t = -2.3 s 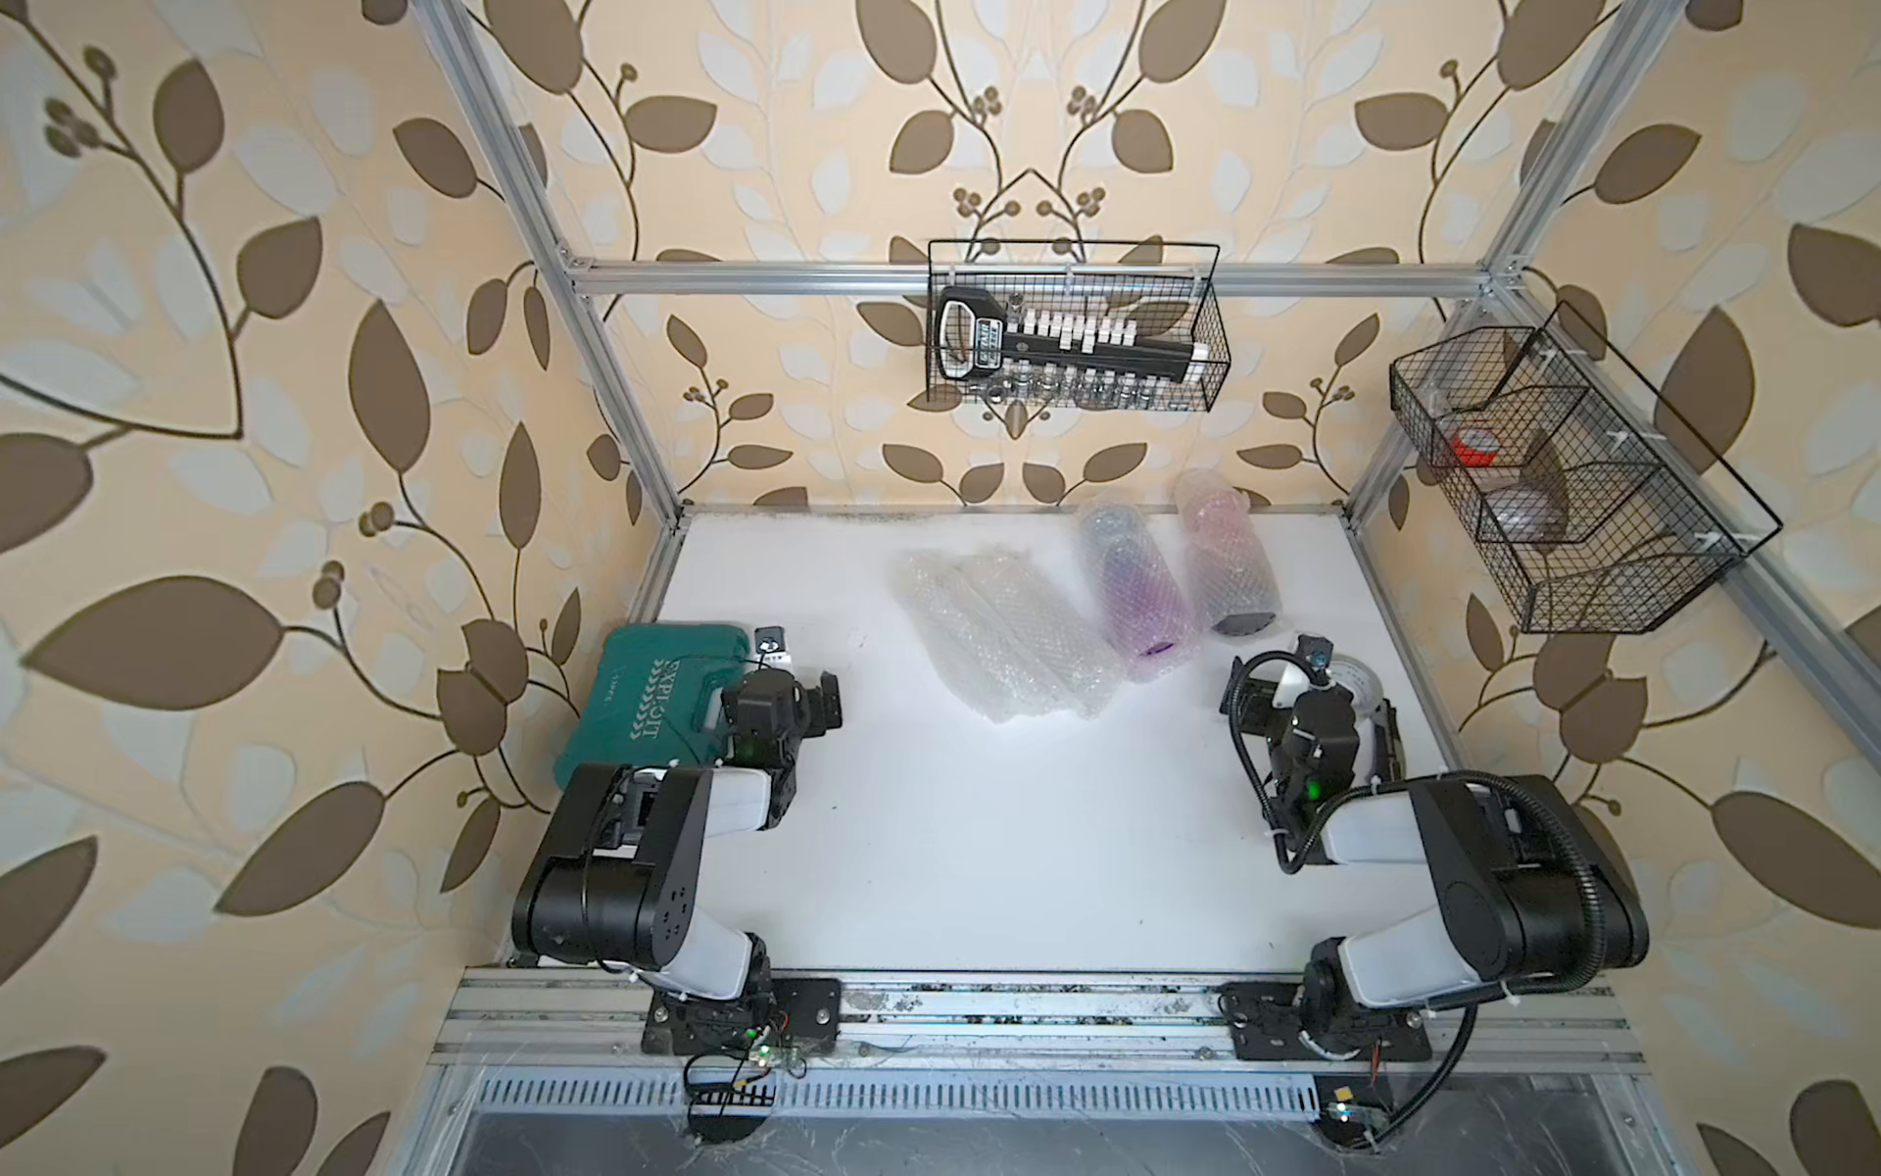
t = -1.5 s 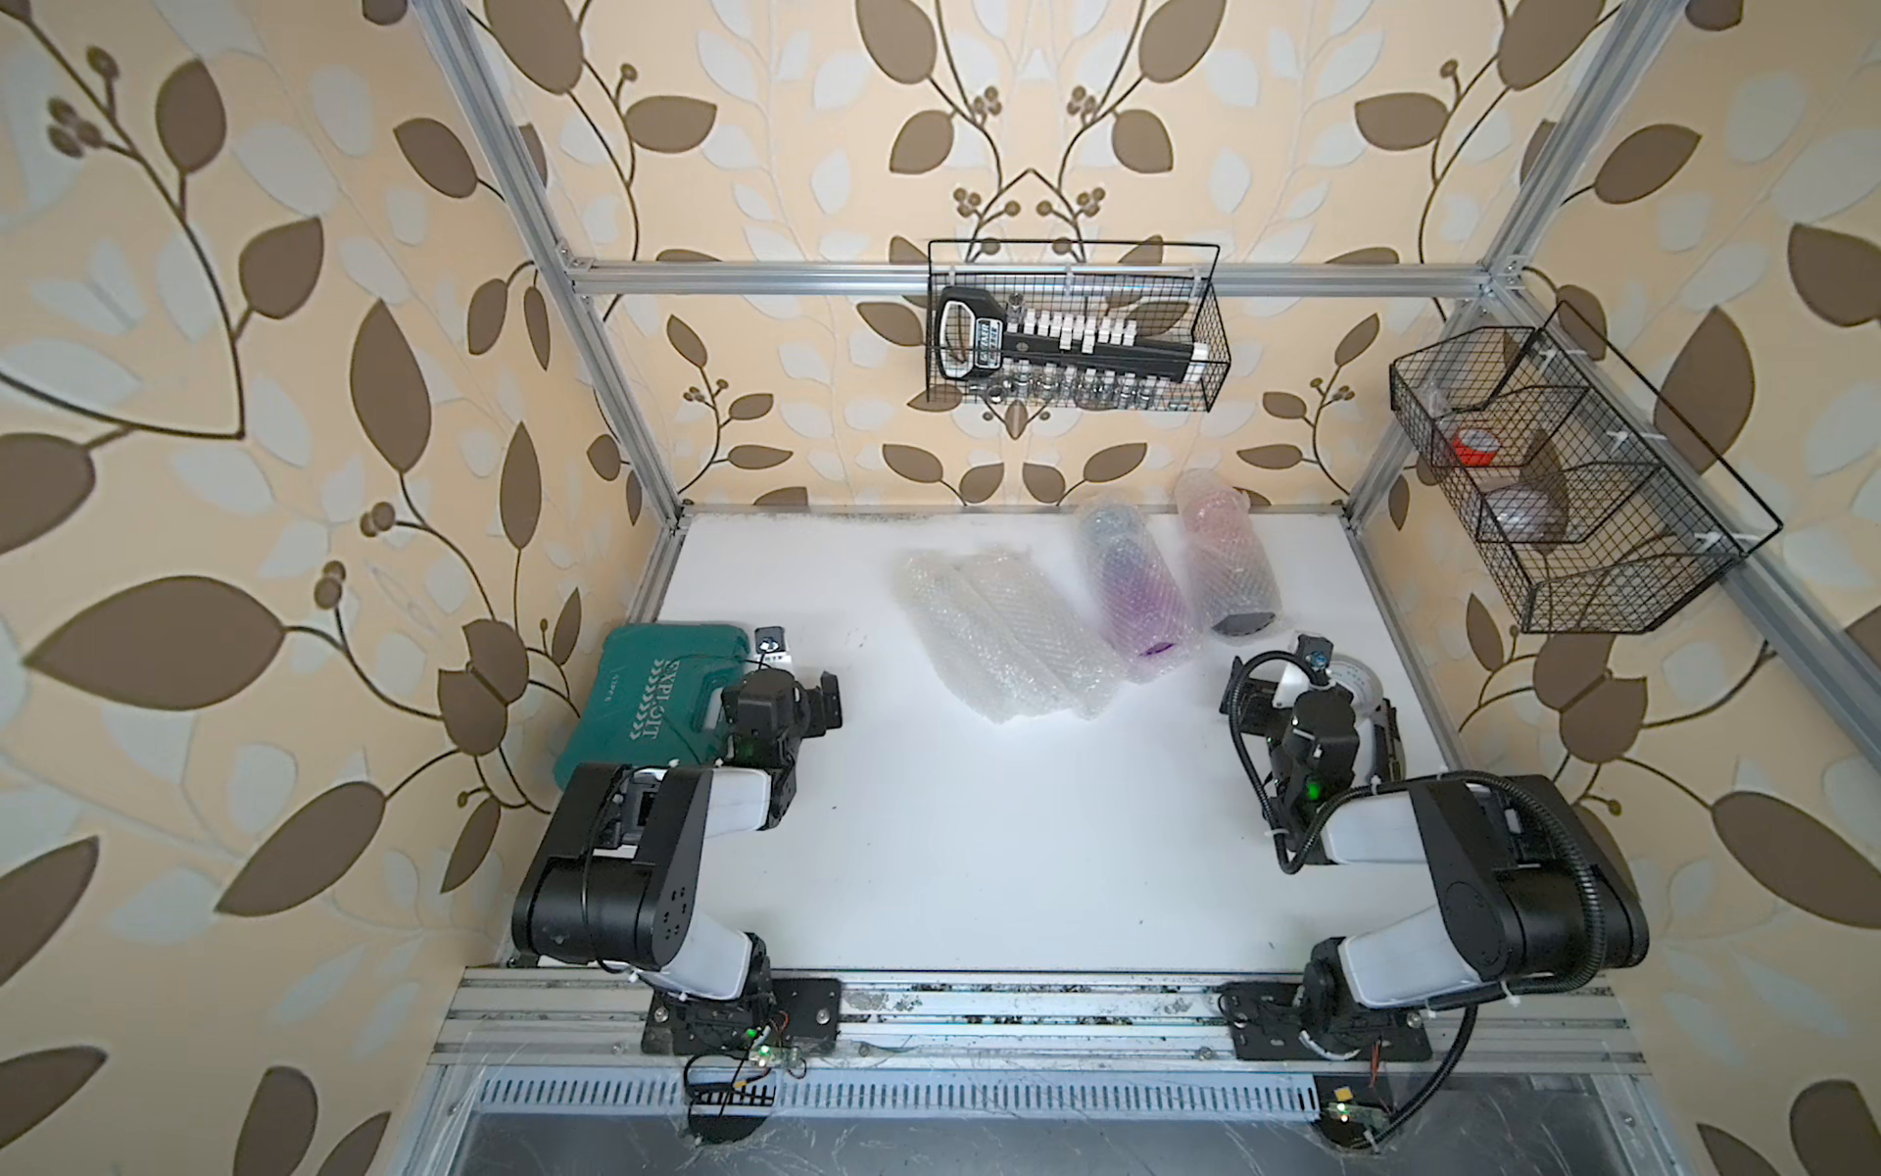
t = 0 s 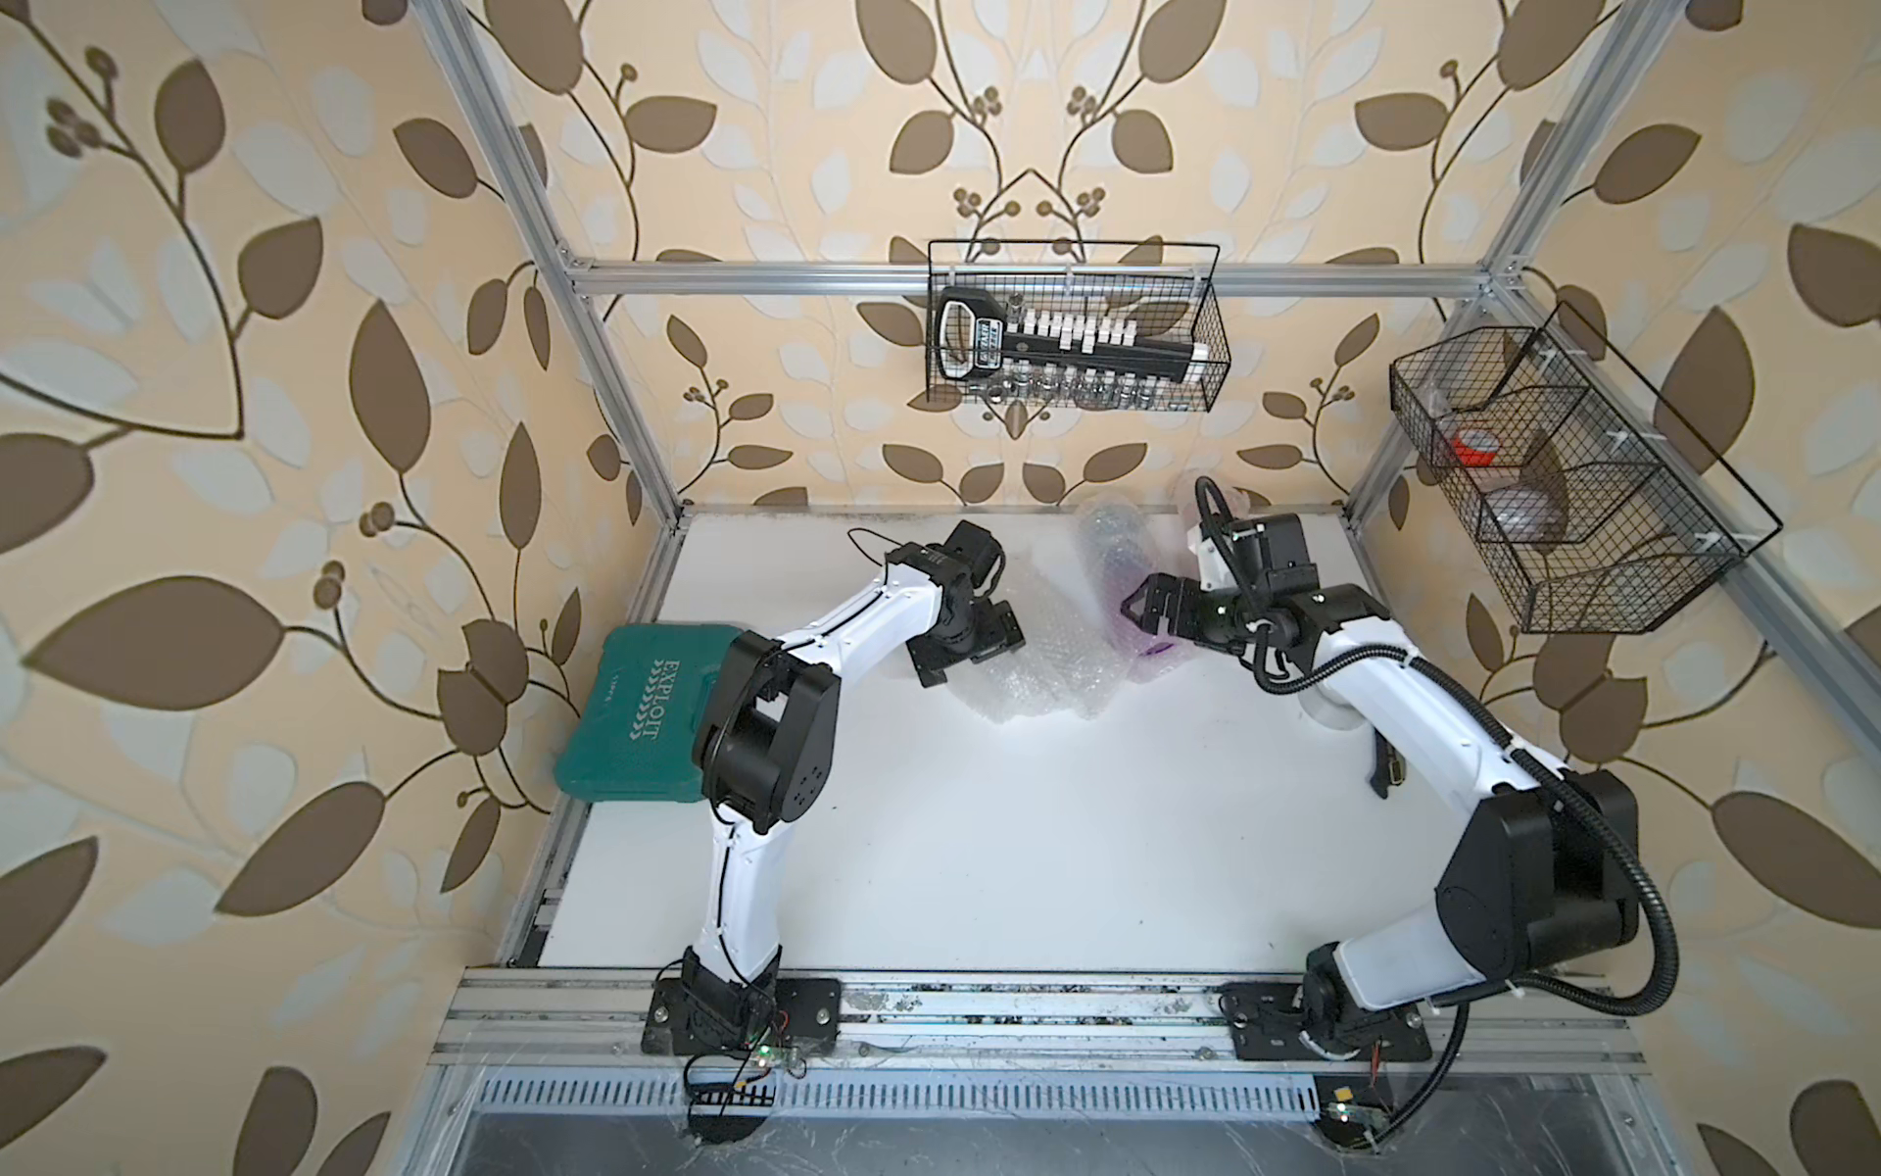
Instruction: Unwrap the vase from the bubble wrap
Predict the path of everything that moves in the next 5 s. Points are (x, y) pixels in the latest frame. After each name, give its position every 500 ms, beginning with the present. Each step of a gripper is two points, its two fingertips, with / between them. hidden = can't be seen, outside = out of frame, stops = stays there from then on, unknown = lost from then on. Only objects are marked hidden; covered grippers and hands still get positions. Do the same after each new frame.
clear glass vase: (961, 632) (961, 632) (963, 639) (966, 674) (969, 682) (972, 671) (957, 684) (931, 712) (920, 703) (920, 706) (911, 732)
clear bubble wrap sheet: (961, 632) (961, 632) (963, 639) (966, 674) (969, 682) (972, 671) (957, 684) (931, 712) (920, 703) (920, 706) (911, 732)
robot's left gripper: (947, 676)/(1009, 648) (961, 675)/(1022, 644) (968, 690)/(1015, 667) (954, 721)/(986, 706) (945, 787)/(1014, 761) (971, 688)/(1035, 657) (959, 716)/(989, 702) (919, 807)/(947, 796) (863, 825)/(911, 797) (833, 801)/(878, 745) (848, 760)/(890, 705)
robot's right gripper: (1124, 608)/(1183, 624) (1115, 627)/(1172, 644) (1106, 638)/(1163, 651) (1073, 666)/(1130, 671) (1060, 680)/(1118, 684) (1074, 697)/(1129, 702) (1083, 714)/(1136, 719) (1046, 750)/(1101, 754) (944, 687)/(999, 693) (911, 704)/(952, 702) (943, 773)/(964, 768)

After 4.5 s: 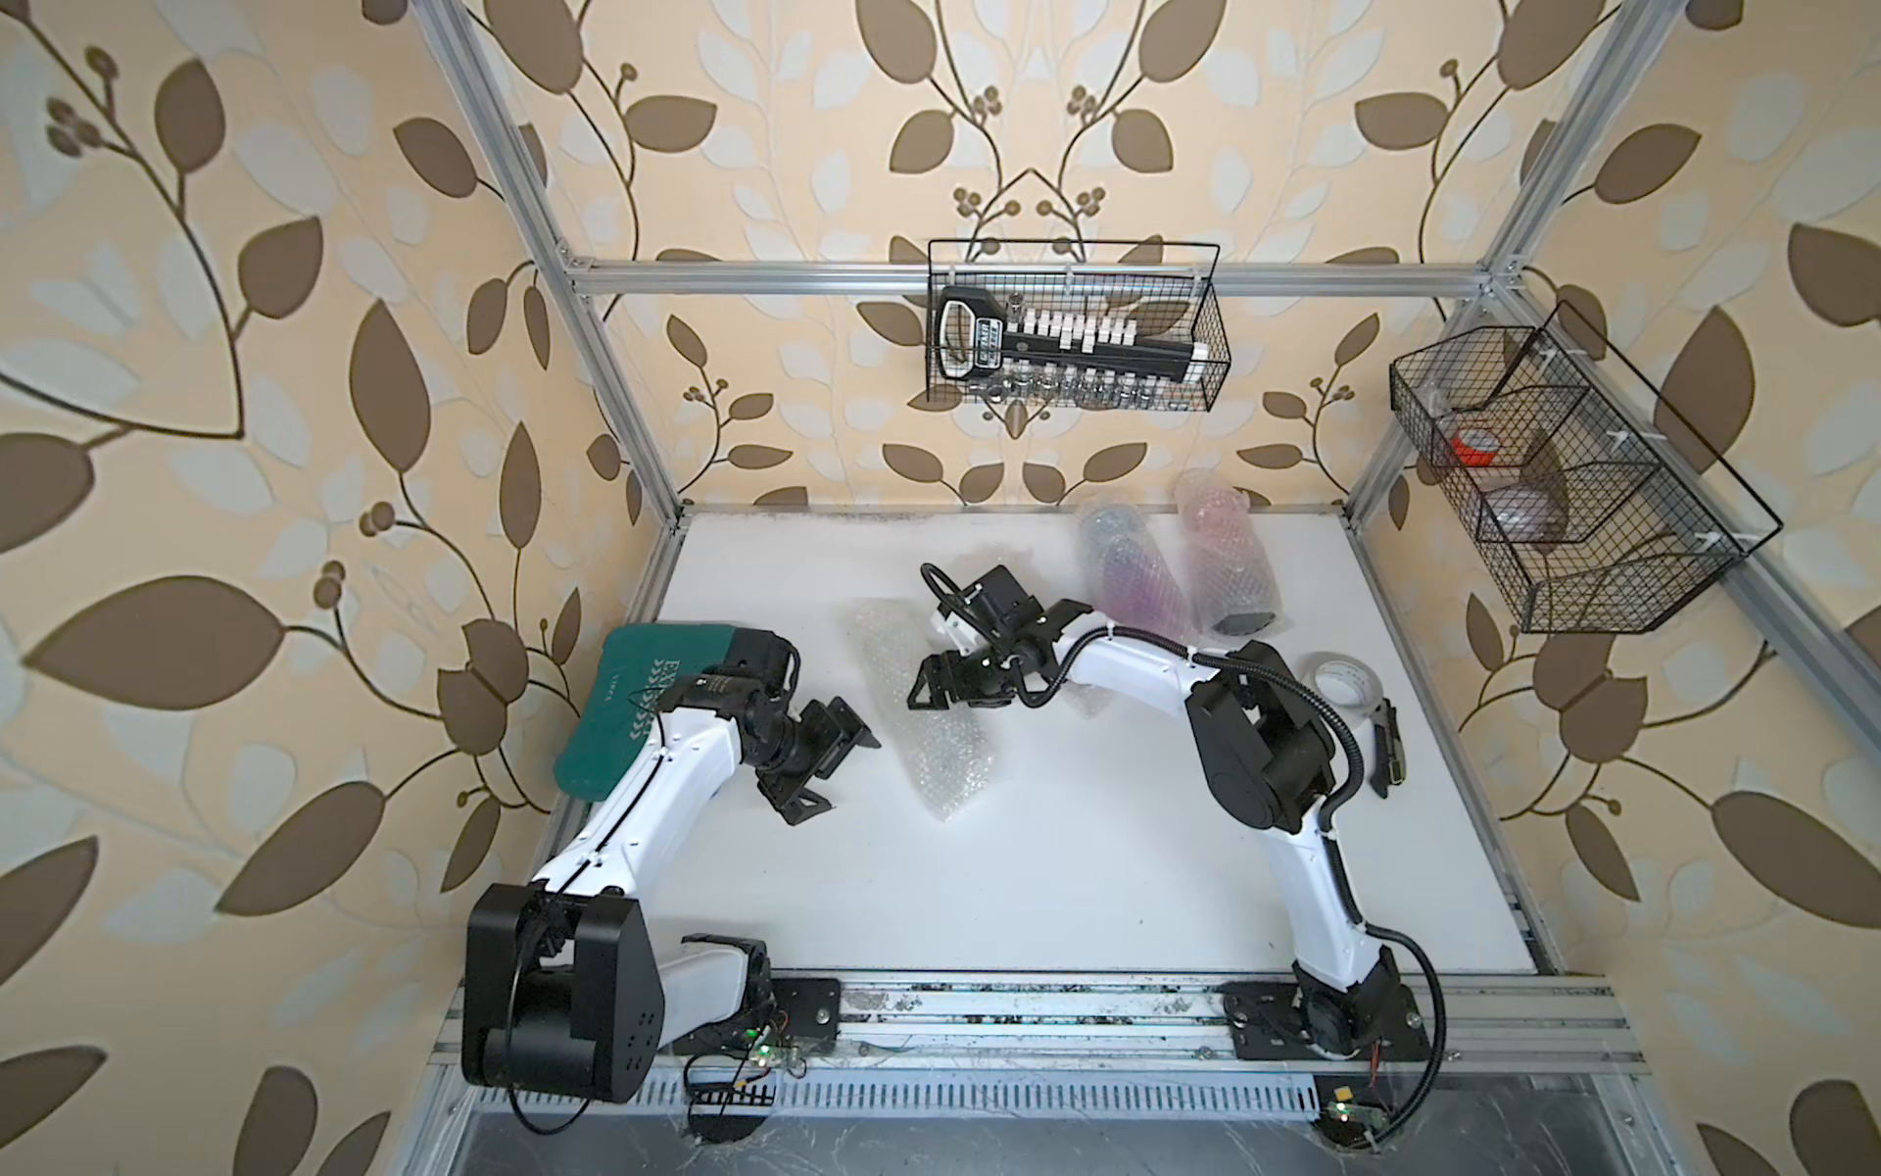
clear glass vase: (920, 706) (911, 732) (910, 737) (909, 742) (908, 747) (900, 759) (896, 768) (902, 774) (909, 776) stops
clear bubble wrap sheet: (920, 706) (911, 732) (910, 737) (909, 742) (908, 747) (900, 759) (896, 768) (903, 774) (912, 776) stops
robot's left gripper: (833, 801)/(878, 745) (848, 760)/(890, 705) (869, 769)/(933, 728) (902, 800)/(955, 786) (917, 805)/(928, 801) (902, 822)/(905, 820) (893, 834)/(897, 833) stops
robot's right gripper: (911, 704)/(952, 702) (943, 773)/(964, 768) (957, 809)/(984, 800) (1046, 787)/(1082, 796) (980, 809)/(1016, 813) (950, 809)/(977, 818) (942, 806)/(944, 807) (967, 800)/(969, 800) (991, 815)/(993, 815) (1008, 812)/(1010, 811) (1003, 814)/(1024, 808)

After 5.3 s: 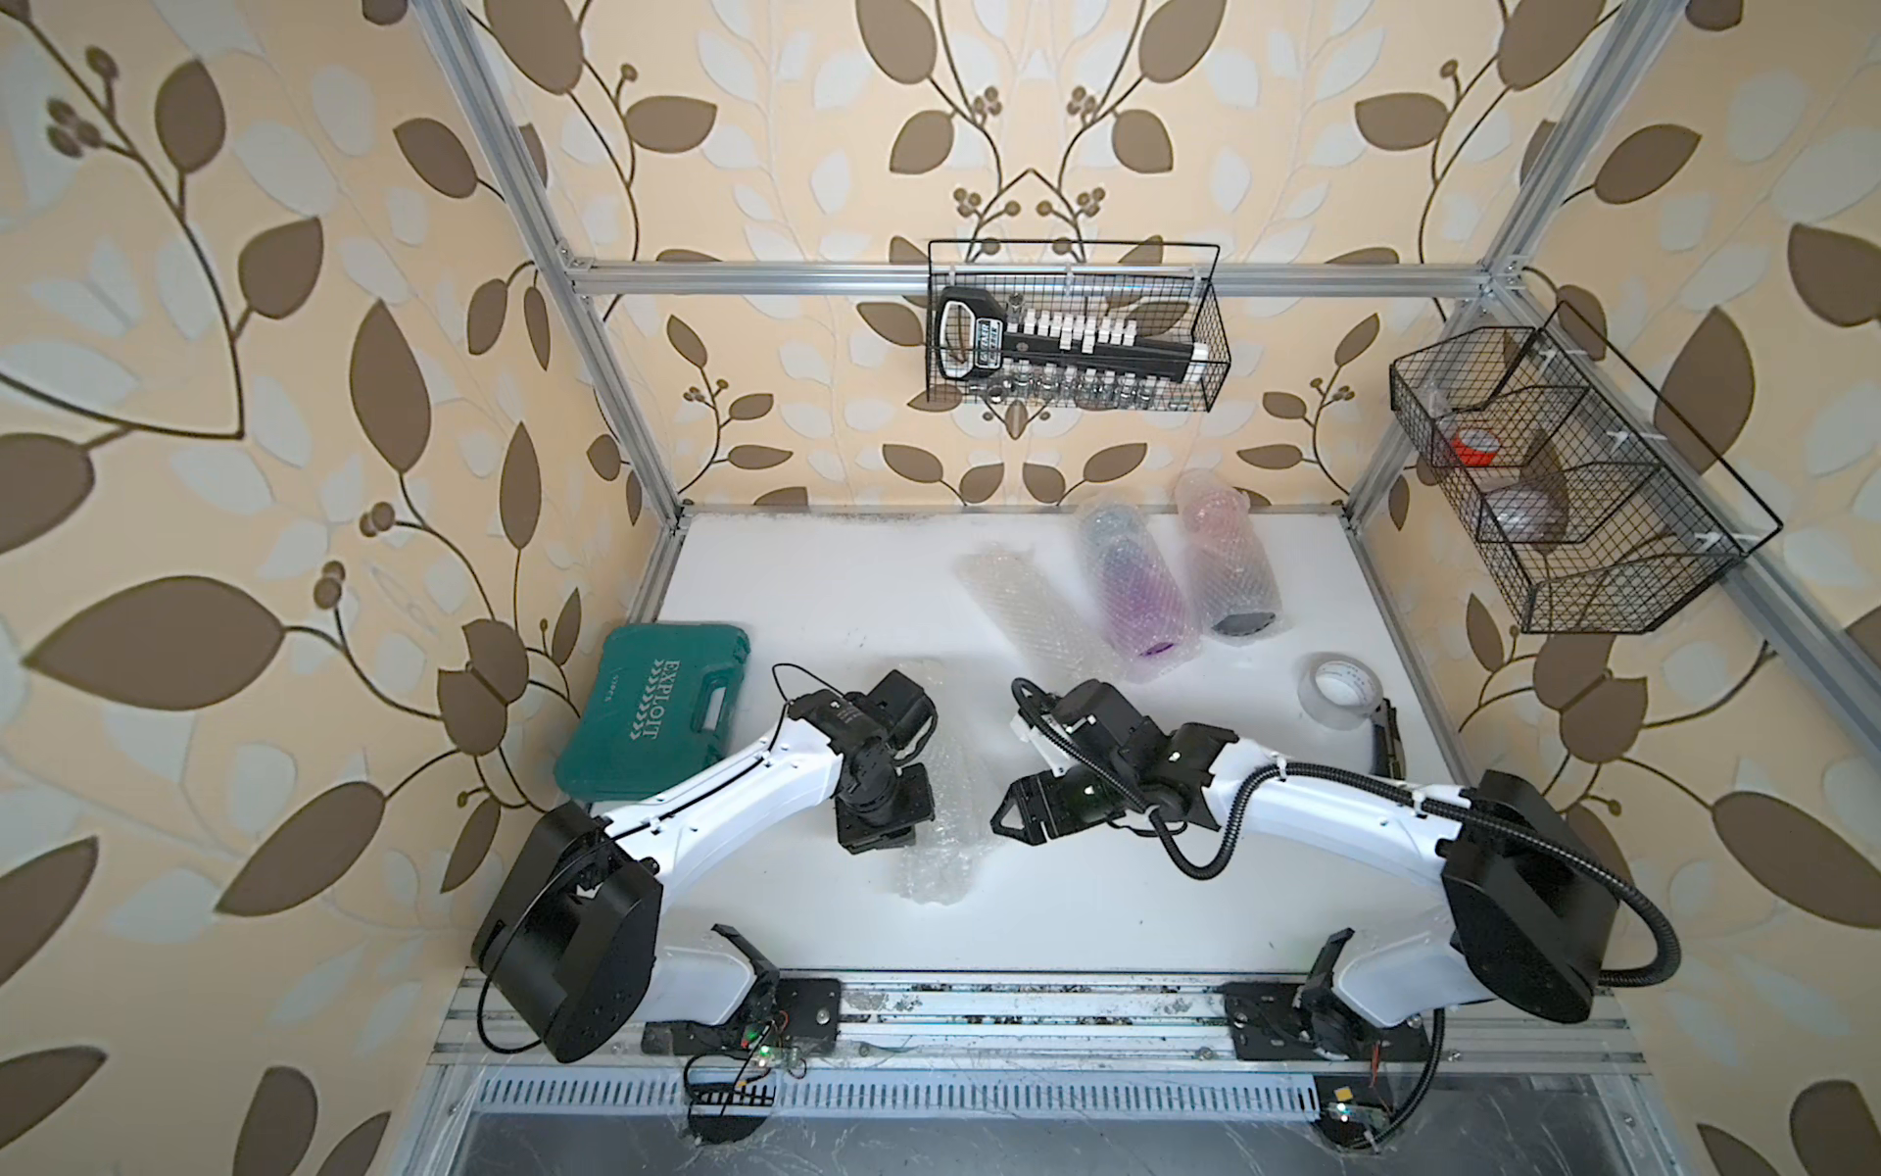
clear glass vase: (917, 779) (935, 785) (944, 785) (956, 779) (964, 770) (957, 776) (949, 786) (954, 788) (963, 788) (979, 809) (985, 841)
clear bubble wrap sheet: (920, 779) (937, 785) (946, 785) (963, 779) (973, 773) (965, 779) (955, 788) (960, 788) (972, 789) (995, 814) (1004, 850)
robot's left gripper: (910, 841)/(912, 840) (933, 845)/(934, 844) (944, 843)/(945, 842) (946, 843)/(947, 843) (960, 826)/(961, 826) (946, 834)/(947, 834) (919, 843)/(921, 842) (888, 812)/(958, 787) (912, 786)/(965, 765) (952, 795)/(954, 795) (947, 834)/(948, 833)
robot's right gripper: (994, 827)/(1035, 814) (983, 860)/(1023, 852) (990, 871)/(1015, 867) (1010, 857)/(1012, 857) (1045, 840)/(1046, 840) (1074, 851)/(1076, 851) (1037, 811)/(1077, 810) (975, 755)/(1013, 753) (1013, 758)/(1020, 758) (1047, 790)/(1049, 790) (1067, 826)/(1086, 826)

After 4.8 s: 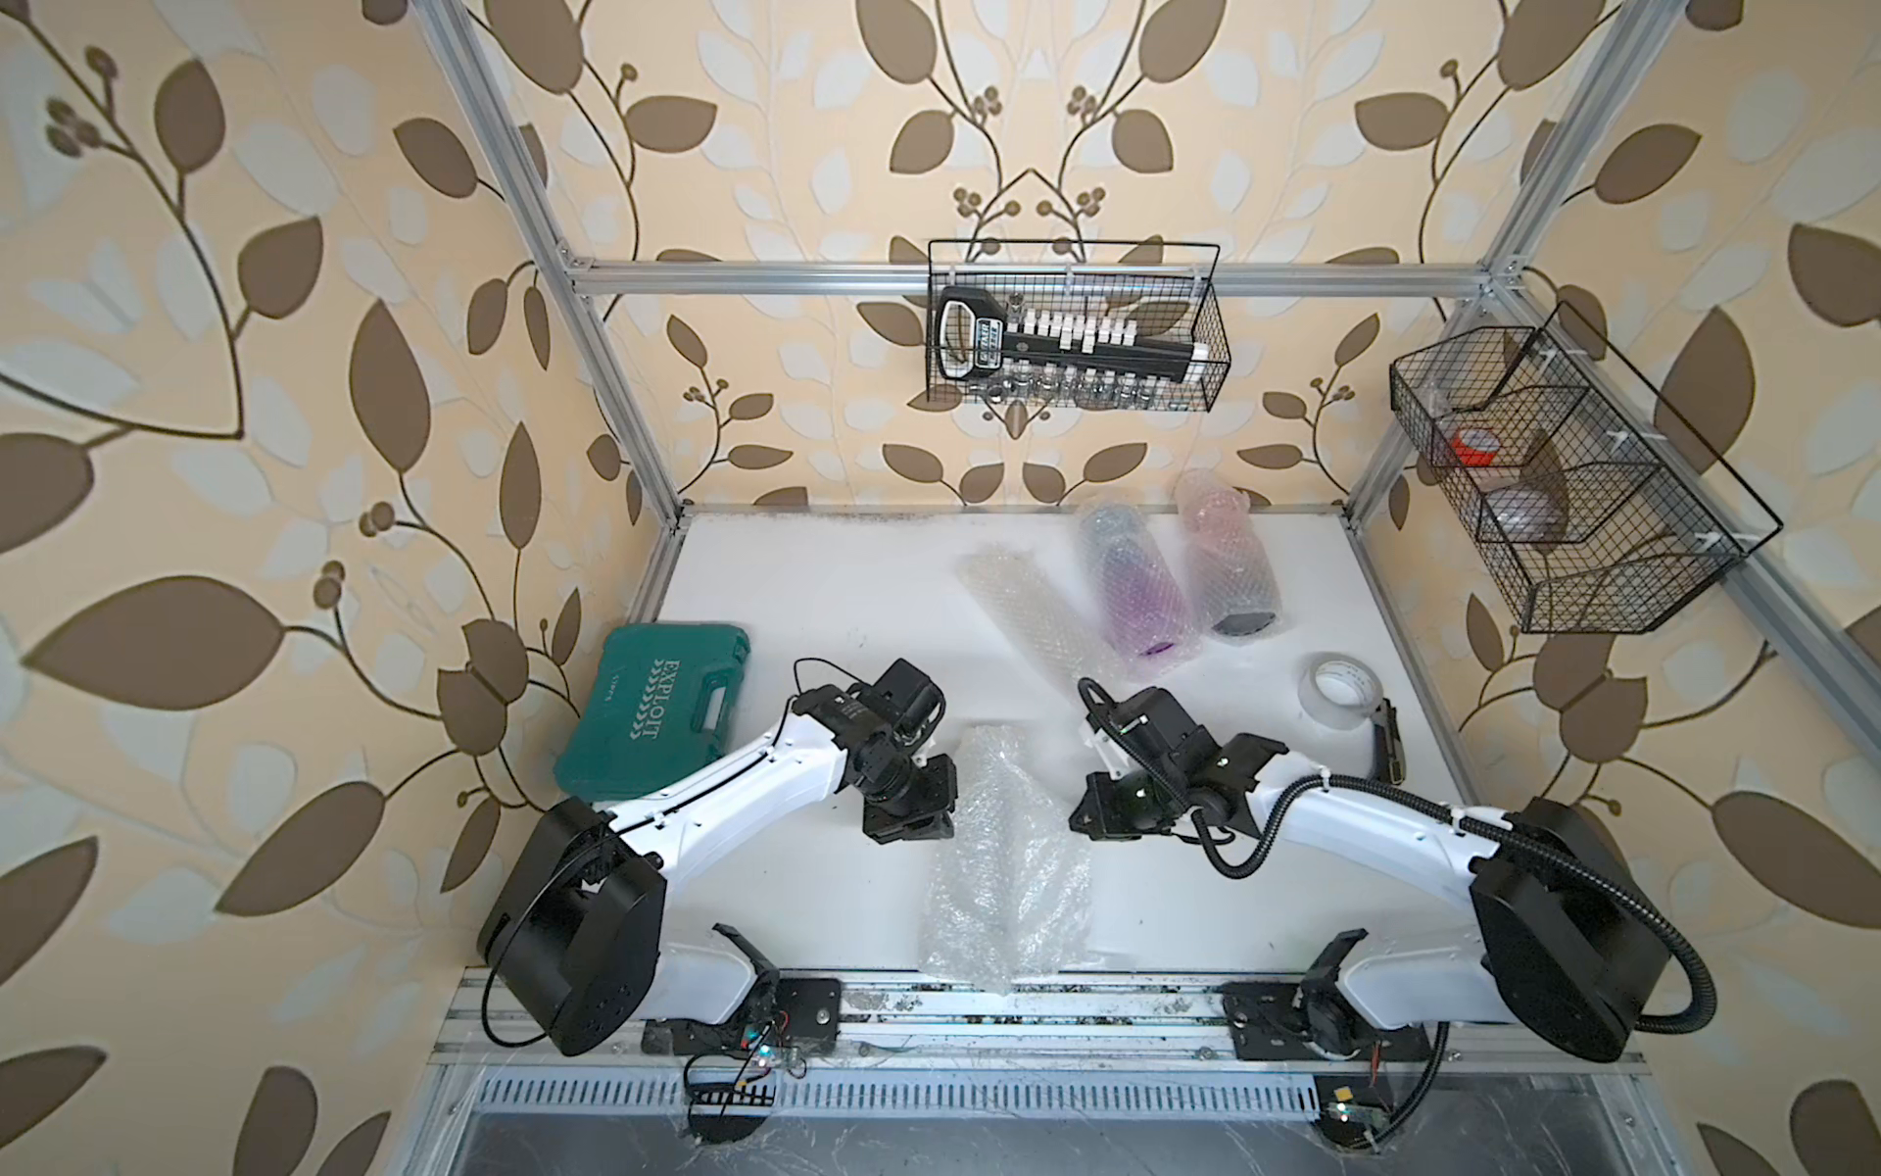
clear glass vase: (985, 841) (985, 841) (984, 840) (982, 839) (980, 838) (984, 835) (998, 837) (1005, 832) (1005, 832) (1006, 825) (1010, 808)
robot's left gripper: (947, 831)/(948, 830) (946, 836)/(947, 835) (950, 827)/(953, 826) (957, 823)/(961, 823) (945, 823)/(967, 818) (976, 793)/(994, 789) (971, 786)/(972, 786) (918, 785)/(988, 779) (961, 767)/(1024, 778) (988, 804)/(1040, 821) (970, 788)/(972, 789)
robot's right gripper: (1072, 824)/(1074, 824) (1039, 784)/(1077, 785) (1023, 789)/(1061, 785) (1029, 795)/(1054, 790) (1042, 790)/(1044, 790) (1043, 789)/(1044, 789) (1096, 793)/(1098, 793) (1090, 771)/(1128, 778) (1093, 808)/(1132, 820) (1076, 820)/(1092, 825) (1062, 779)/(1064, 779)

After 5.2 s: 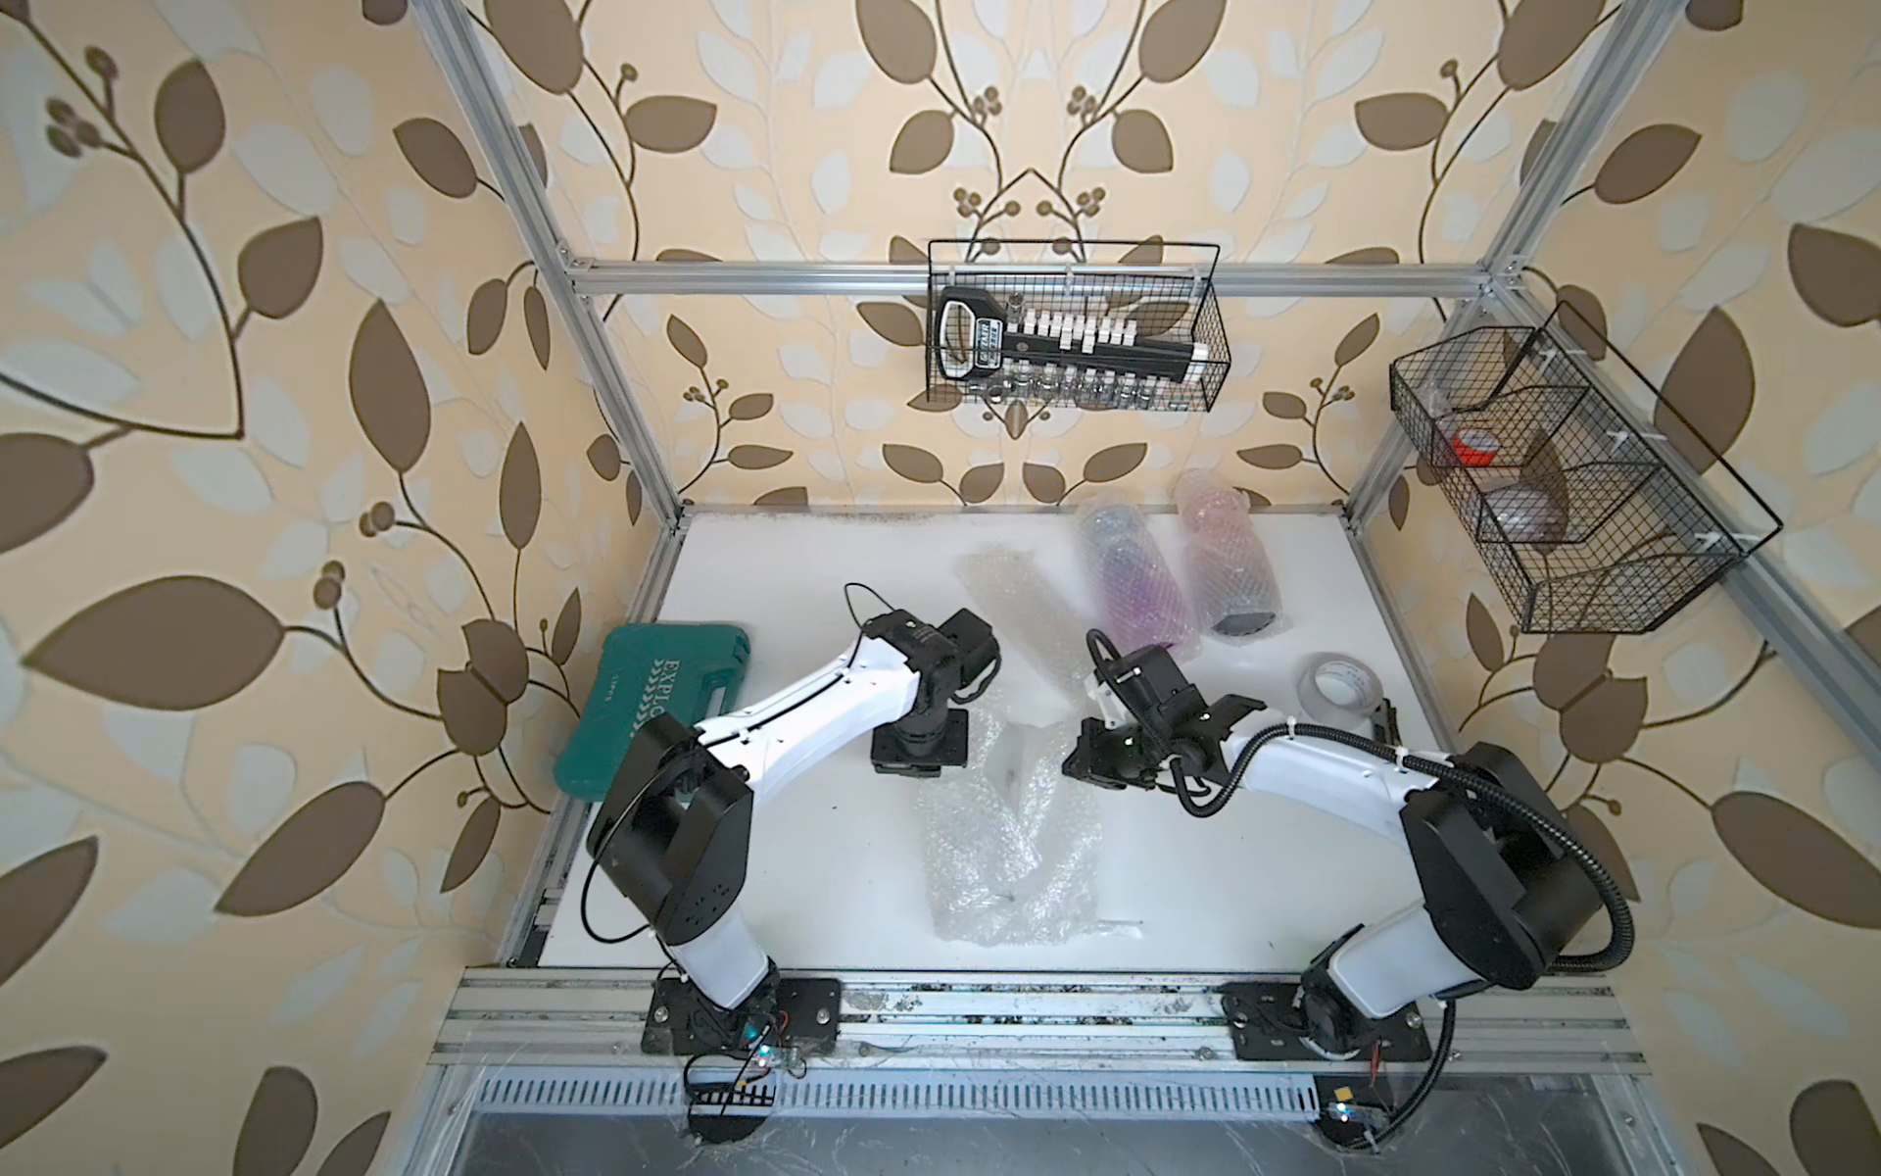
clear glass vase: (1011, 800) (1004, 798) (999, 797) (999, 797) (993, 794) (962, 780) (961, 776) stops
clear bubble wrap sheet: (1011, 826) (989, 823) (983, 823) (982, 823) (979, 820) (963, 802) (958, 793) (955, 785) stops
robot's left gripper: (920, 773)/(922, 773) (871, 795)/(879, 793) (822, 780)/(888, 764) (917, 763)/(922, 762) (894, 833)/(895, 833) (901, 860)/(902, 860) (889, 873)/(920, 859) (846, 799)/(849, 798) (862, 813)/(863, 812) (876, 856)/(877, 855) (873, 876)/(906, 859)
robot's right gripper: (1065, 769)/(1067, 769) (1067, 765)/(1074, 766) (1069, 739)/(1104, 740) (1074, 807)/(1087, 806) (1023, 782)/(1032, 782) (945, 722)/(952, 722) (922, 692)/(945, 691) (1026, 709)/(1045, 709) (1067, 790)/(1078, 790) (1006, 741)/(1015, 741) (957, 691)/(972, 691)

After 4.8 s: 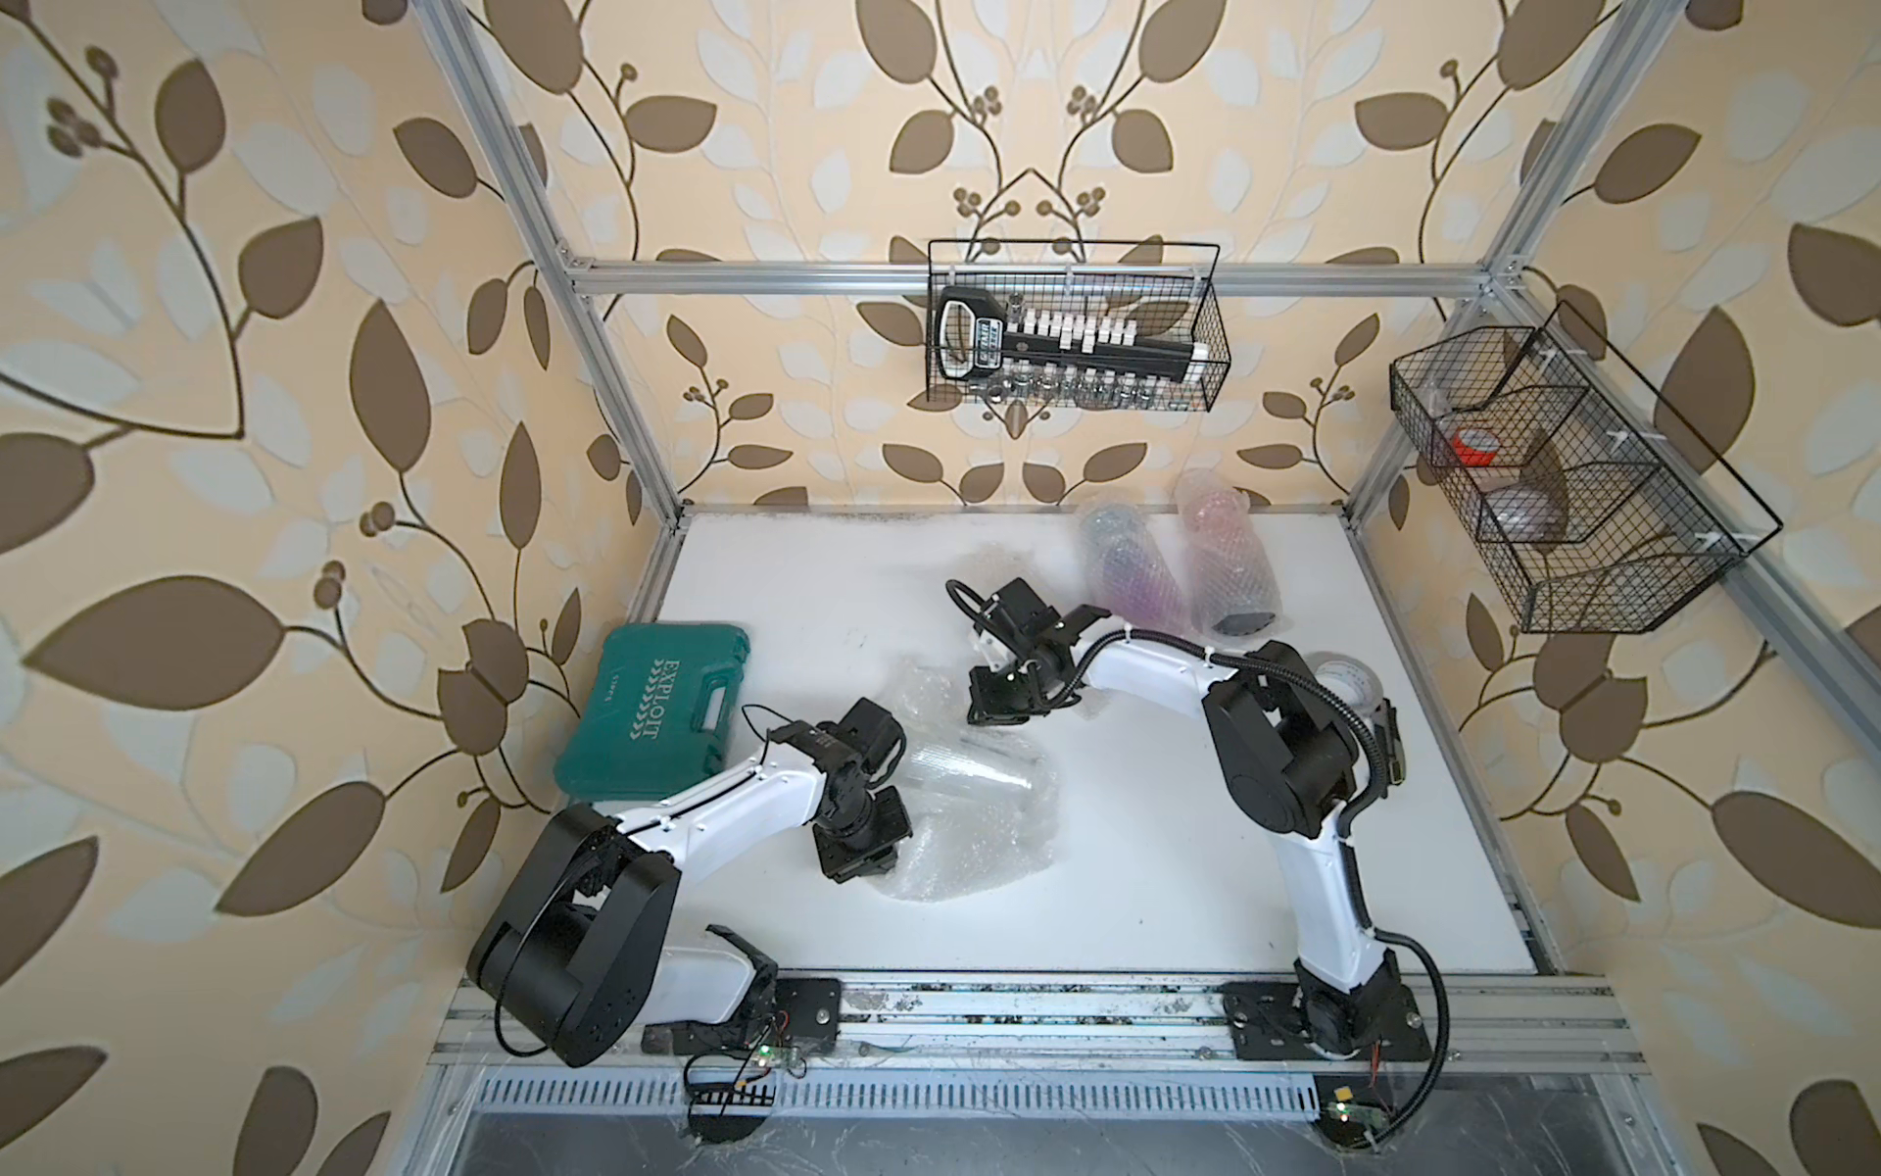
clear glass vase: (955, 764) (953, 764) (952, 764) (952, 764) (952, 764) (957, 760) (962, 749) (934, 695) (906, 641) (894, 591) (903, 567)
clear bubble wrap sheet: (946, 782) (945, 785) (944, 788) (944, 788) (950, 788) (961, 788) (973, 788) stops
robot's left gripper: (890, 867)/(893, 865) (853, 843)/(924, 818) (921, 720)/(994, 753) (974, 729)/(1020, 791) (973, 738)/(1010, 801) (987, 722)/(1010, 765) (989, 714)/(1015, 756) (981, 659)/(1020, 696) (889, 596)/(942, 605) (867, 521)/(914, 523) (895, 493)/(938, 500)
robot's right gripper: (969, 719)/(978, 719) (986, 646)/(1018, 645) (1118, 657)/(1178, 665) (1157, 704)/(1217, 727) (1164, 708)/(1224, 738) (1172, 706)/(1235, 736) (1166, 685)/(1228, 715) (1161, 675)/(1221, 705) (1141, 681)/(1203, 701) (1135, 647)/(1201, 645) (1124, 646)/(1191, 641)

